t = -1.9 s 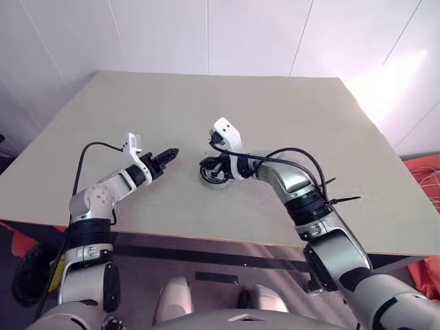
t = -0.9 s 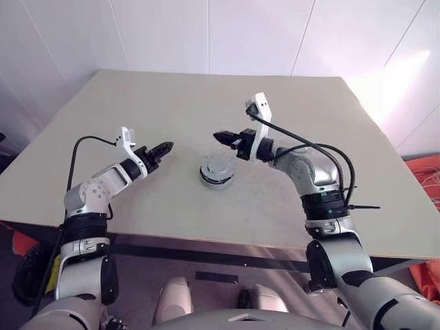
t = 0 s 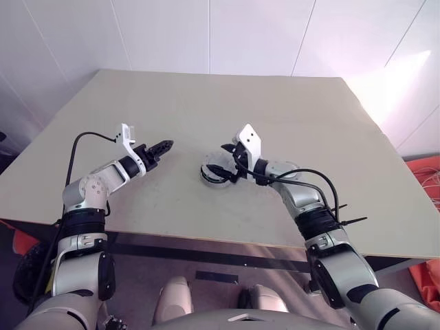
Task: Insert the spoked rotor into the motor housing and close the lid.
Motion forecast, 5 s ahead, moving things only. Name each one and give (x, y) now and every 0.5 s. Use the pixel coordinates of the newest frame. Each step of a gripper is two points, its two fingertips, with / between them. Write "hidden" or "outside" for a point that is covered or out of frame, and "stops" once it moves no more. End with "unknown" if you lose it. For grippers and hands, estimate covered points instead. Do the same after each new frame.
left gripper: (173, 141)/(171, 144) (173, 141)/(171, 144) (173, 141)/(170, 144) (173, 141)/(171, 144) (173, 142)/(171, 146) (174, 142)/(172, 145) (175, 143)/(173, 146) (175, 145)/(173, 148) (177, 146)/(175, 149) (210, 162)/(207, 165) (211, 164)/(208, 168)
right gripper: (206, 166)/(221, 146) (207, 169)/(220, 152) (209, 173)/(219, 156) (208, 175)/(218, 158) (206, 176)/(216, 159) stops

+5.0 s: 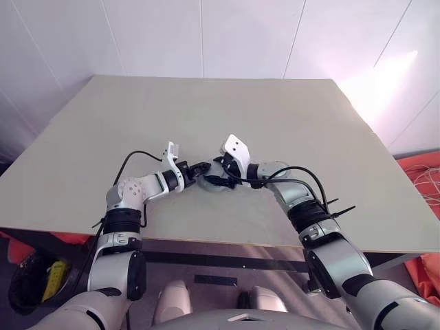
round grey motor lid: (214, 173) (214, 173) (216, 173) (216, 173) (217, 173) (217, 173) (217, 174) (216, 174) (211, 171) (206, 169) (202, 167)
round grey motor housing: (214, 177) (214, 177) (216, 177) (216, 178) (217, 178) (217, 178) (217, 179) (216, 179) (211, 176) (206, 174) (202, 172)
left gripper: (211, 164)/(208, 168) (209, 165)/(206, 169) (207, 165)/(204, 170) (207, 164)/(204, 168) (209, 164)/(205, 168) (209, 165)/(205, 169) (208, 165)/(204, 170) (207, 166)/(203, 171) (201, 165)/(198, 169) (197, 163)/(193, 167) (193, 159)/(190, 163)
right gripper: (204, 177)/(213, 159) (204, 177)/(214, 159) (204, 178)/(215, 158) (209, 173)/(220, 153) (220, 159)/(236, 146) (226, 158)/(242, 156) (223, 164)/(236, 171) (217, 171)/(229, 184) (210, 165)/(222, 180) (204, 163)/(217, 179) (201, 164)/(213, 178)

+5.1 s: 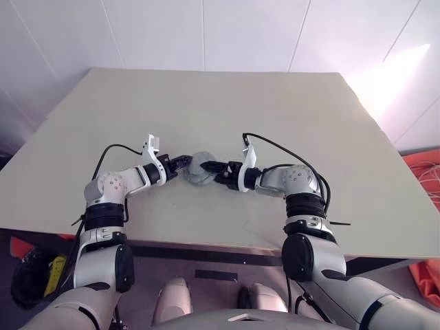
round grey motor lid: (201, 166) (200, 165) (203, 155) (200, 143) (196, 131) (193, 119) (187, 123) (183, 129) (184, 129) (186, 127) (185, 131)
round grey motor housing: (201, 171) (203, 171) (205, 160) (201, 149) (197, 137) (193, 126) (188, 130) (184, 136) stops
left gripper: (192, 158)/(190, 162) (193, 158)/(190, 162) (198, 153)/(195, 157) (185, 141)/(185, 149) (171, 133)/(174, 146) (157, 124)/(163, 142) (171, 120)/(180, 143) (179, 118)/(188, 145) (180, 119)/(185, 141) (181, 119)/(184, 139) (181, 122)/(183, 141)
right gripper: (200, 165)/(212, 178) (199, 163)/(209, 175) (201, 152)/(211, 165) (200, 140)/(207, 156) (198, 128)/(204, 145) (197, 115)/(201, 135) (190, 119)/(194, 139) (186, 125)/(191, 144) (187, 125)/(192, 143) stops

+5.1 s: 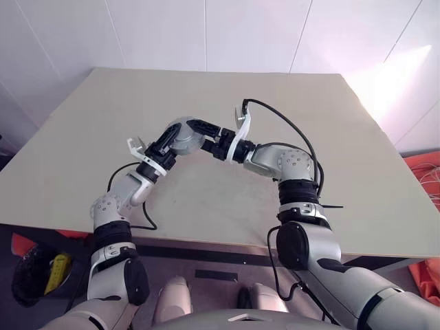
round grey motor lid: (185, 132) (151, 129) (107, 149) (105, 159) (103, 160) (85, 169) (113, 155) (108, 159) stops
round grey motor housing: (186, 138) (152, 135) (108, 155) (107, 164) (104, 164) (87, 174) (114, 159) (108, 163) stops
left gripper: (181, 123)/(183, 141) (147, 120)/(151, 139) (101, 142)/(107, 157) (100, 152)/(104, 166) (94, 144)/(100, 167) (56, 162)/(69, 177) (128, 105)/(107, 112) (196, 145)/(177, 136) (212, 157)/(192, 146) (216, 162)/(198, 149) (220, 164)/(202, 151)
right gripper: (186, 122)/(195, 144) (207, 123)/(215, 138) (213, 122)/(220, 137) (213, 122)/(220, 138) (212, 122)/(220, 138) (211, 124)/(219, 140) (223, 129)/(225, 133) (250, 157)/(263, 146) (256, 158)/(270, 145) stops

